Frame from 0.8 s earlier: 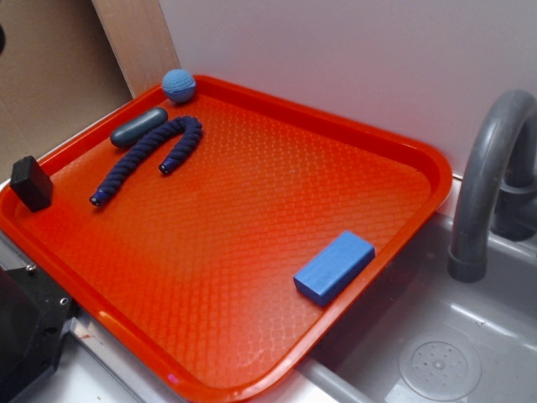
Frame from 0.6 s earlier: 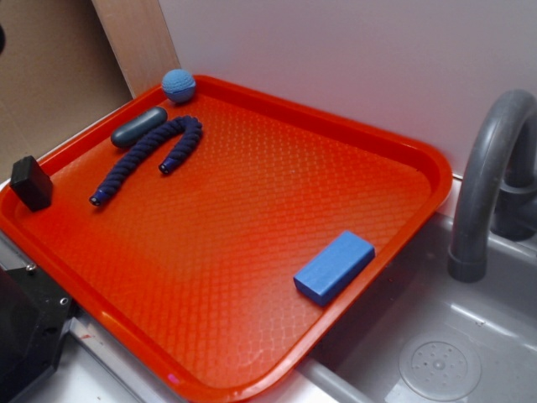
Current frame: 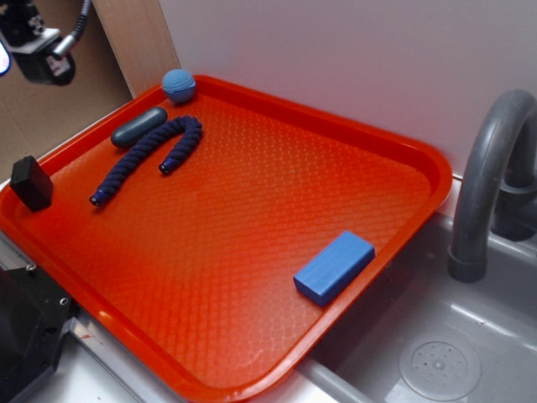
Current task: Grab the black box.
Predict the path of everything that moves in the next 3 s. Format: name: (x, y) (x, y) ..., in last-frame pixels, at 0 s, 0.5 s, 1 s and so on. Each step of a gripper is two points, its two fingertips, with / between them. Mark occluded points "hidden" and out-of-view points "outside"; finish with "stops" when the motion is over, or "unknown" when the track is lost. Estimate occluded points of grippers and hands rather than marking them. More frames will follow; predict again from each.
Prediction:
black box: (32, 183) (32, 183) (32, 183) (32, 183) (37, 177) (43, 170) (47, 165)
robot's right gripper: (10, 67)/(63, 72) outside/(33, 102) outside/(45, 148) (2, 165)/(52, 154) (4, 173)/(53, 164) (27, 182)/(61, 179) (79, 111)/(109, 114)

